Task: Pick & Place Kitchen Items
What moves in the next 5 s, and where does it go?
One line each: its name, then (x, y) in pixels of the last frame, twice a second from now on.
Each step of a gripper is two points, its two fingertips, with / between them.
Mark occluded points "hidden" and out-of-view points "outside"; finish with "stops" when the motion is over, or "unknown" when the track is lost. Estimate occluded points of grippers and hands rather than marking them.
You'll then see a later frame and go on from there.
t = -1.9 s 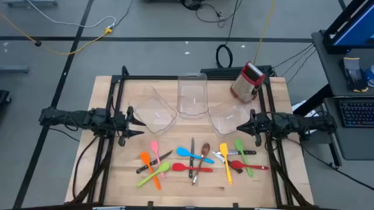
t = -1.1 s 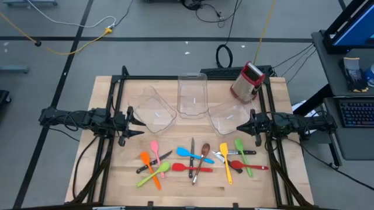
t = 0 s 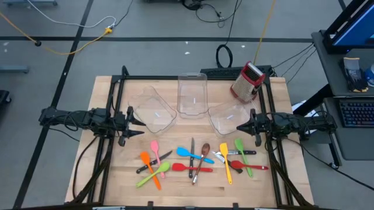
robot's left gripper: (147, 126)/(145, 133) (147, 126)/(145, 133) (147, 126)/(145, 133) (147, 126)/(145, 133) (144, 117)/(144, 125) (153, 132)/(150, 140) (159, 156)/(157, 163) (147, 172)/(148, 178) (147, 177)/(148, 183) (151, 178)/(152, 184) (151, 177)/(153, 183)

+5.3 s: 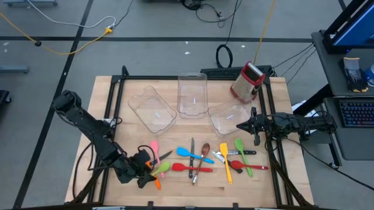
robot's left gripper: (153, 172)/(156, 180) (152, 171)/(157, 179) (146, 183)/(152, 190) (144, 167)/(151, 175) (145, 170)/(152, 180) (143, 173)/(150, 183) (145, 176)/(152, 186) stops

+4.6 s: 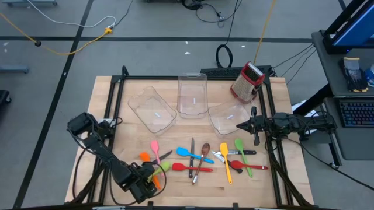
light green silicone spoon: (155, 173) (155, 173) (155, 173) (154, 172) (155, 169) (165, 155) (167, 122) (157, 108) (152, 102) (154, 107) (157, 112)
robot's left gripper: (144, 176)/(152, 185) (145, 176)/(149, 182) (146, 178)/(147, 179) (145, 180)/(146, 181) (151, 179)/(152, 180) (164, 163)/(165, 164) (169, 131)/(170, 131) (157, 110)/(158, 110) (156, 110)/(157, 109) (155, 116)/(156, 116) (156, 119)/(157, 119)

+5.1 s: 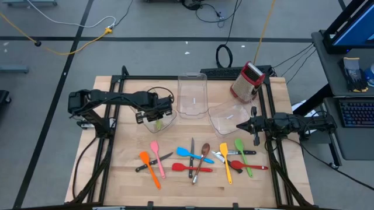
robot's left gripper: (155, 119)/(157, 118) (152, 119)/(156, 118) (151, 118)/(157, 117) (154, 109)/(160, 108) (157, 114)/(162, 115) (169, 123)/(171, 126) (170, 130)/(170, 135) (157, 130)/(156, 136) (149, 130)/(147, 136) (148, 132)/(145, 138) (147, 135)/(144, 141)
robot's right gripper: (237, 127)/(237, 127) (237, 127)/(237, 127) (237, 127)/(237, 127) (237, 127)/(237, 127) (237, 127)/(237, 127) (237, 127)/(237, 127) (238, 131)/(238, 131) (234, 135)/(234, 135) (232, 135)/(232, 135) (238, 154)/(238, 154) (250, 169)/(250, 169)

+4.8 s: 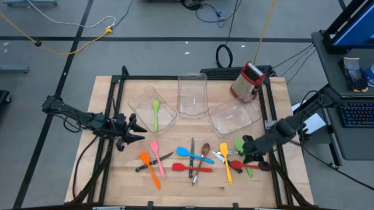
red silicone spoon: (248, 166) (248, 166) (248, 166) (248, 166) (248, 166) (248, 165) (248, 164) (249, 162) (246, 165) (234, 168) (213, 146)
robot's right gripper: (245, 164)/(245, 164) (256, 169)/(256, 169) (257, 168)/(257, 165) (258, 168)/(257, 163) (256, 169)/(255, 164) (254, 169)/(254, 164) (255, 166)/(255, 162) (255, 165)/(255, 164) (253, 171)/(253, 170) (236, 175)/(236, 174) (212, 154)/(211, 153)

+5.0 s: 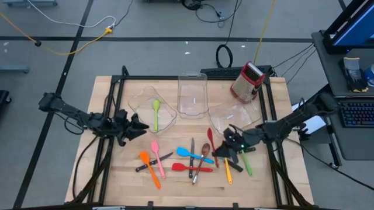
red silicone spoon: (213, 146) (205, 138) (196, 130) (190, 123) (190, 122) (190, 120) (190, 119) (189, 119) (189, 118) (182, 117) (165, 112)
robot's left gripper: (150, 128)/(147, 133) (161, 129)/(160, 133) (178, 124)/(178, 128) (188, 122)/(189, 125) (190, 124)/(192, 127) (191, 121)/(193, 123) (192, 119)/(194, 120) (193, 120)/(193, 120) (192, 119)/(193, 119) (188, 120)/(188, 120) (165, 111)/(166, 111)
robot's right gripper: (212, 154)/(211, 153) (199, 144)/(198, 143) (189, 134)/(189, 133) (189, 131)/(188, 130) (188, 130)/(188, 129) (188, 128)/(188, 127) (188, 127)/(188, 126) (188, 128)/(188, 127) stops

